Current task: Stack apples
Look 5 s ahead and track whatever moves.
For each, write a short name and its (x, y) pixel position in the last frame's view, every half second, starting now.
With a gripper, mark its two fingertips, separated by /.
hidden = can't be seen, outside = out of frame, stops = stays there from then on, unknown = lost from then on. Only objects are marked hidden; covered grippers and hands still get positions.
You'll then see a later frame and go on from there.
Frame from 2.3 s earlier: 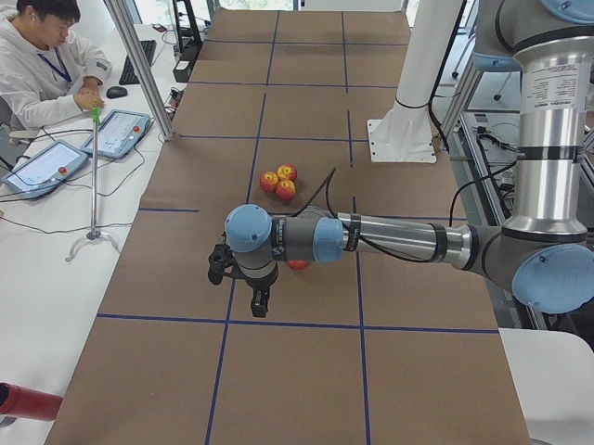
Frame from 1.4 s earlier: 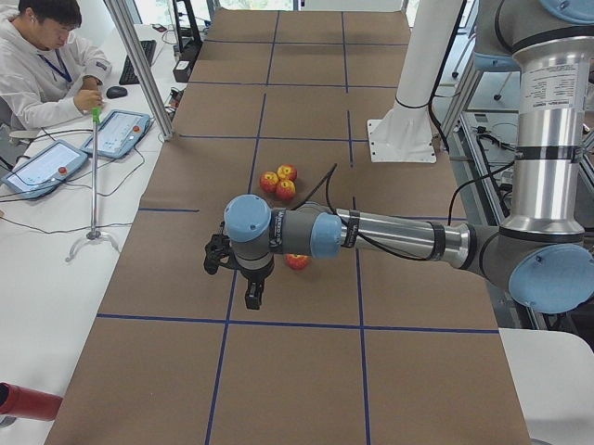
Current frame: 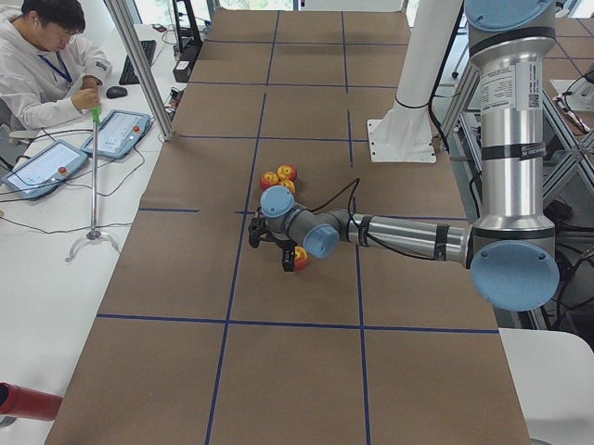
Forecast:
red-yellow apple: (297, 259) (297, 259) (297, 259) (297, 259) (294, 250) (279, 202) (272, 181) (280, 172) stops
robot's left gripper: (293, 268)/(295, 242) (296, 268)/(298, 244) (291, 273)/(293, 249) (295, 274)/(297, 251) (296, 262)/(297, 245) (277, 215)/(278, 200) (273, 189)/(274, 174) (282, 184)/(283, 169) (279, 182)/(280, 167) stops

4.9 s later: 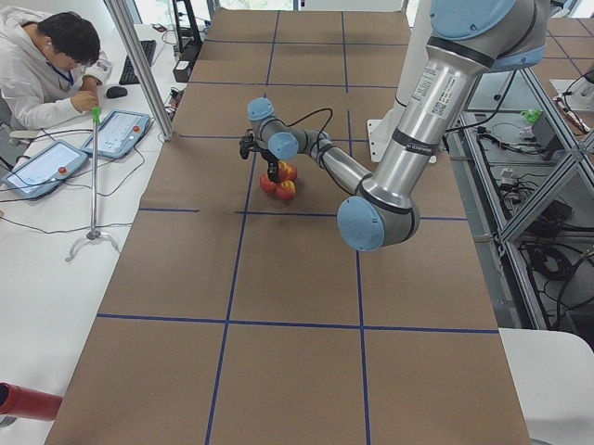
robot's left gripper: (276, 183)/(278, 169) (277, 183)/(279, 168) (278, 184)/(279, 170) (277, 185)/(280, 166) (277, 181)/(280, 162) (272, 183)/(274, 162) (264, 220)/(271, 196) (260, 277)/(272, 250) (247, 298)/(259, 267) (255, 323)/(266, 289) (262, 325)/(271, 290)

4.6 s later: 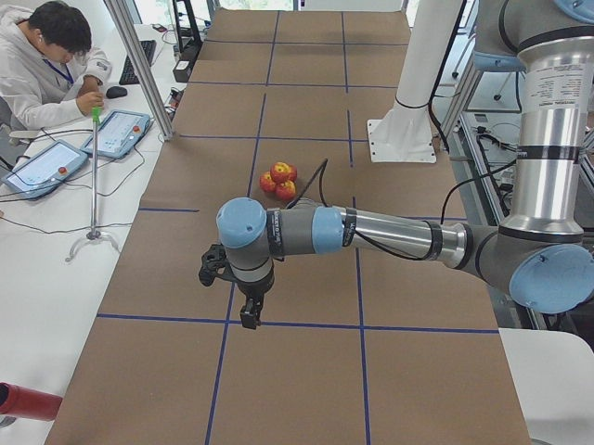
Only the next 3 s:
robot's left gripper: (258, 324)/(268, 289) (261, 324)/(270, 289) (256, 325)/(265, 290) (251, 332)/(258, 297) (252, 333)/(257, 298) (246, 325)/(252, 291) (247, 326)/(253, 291)

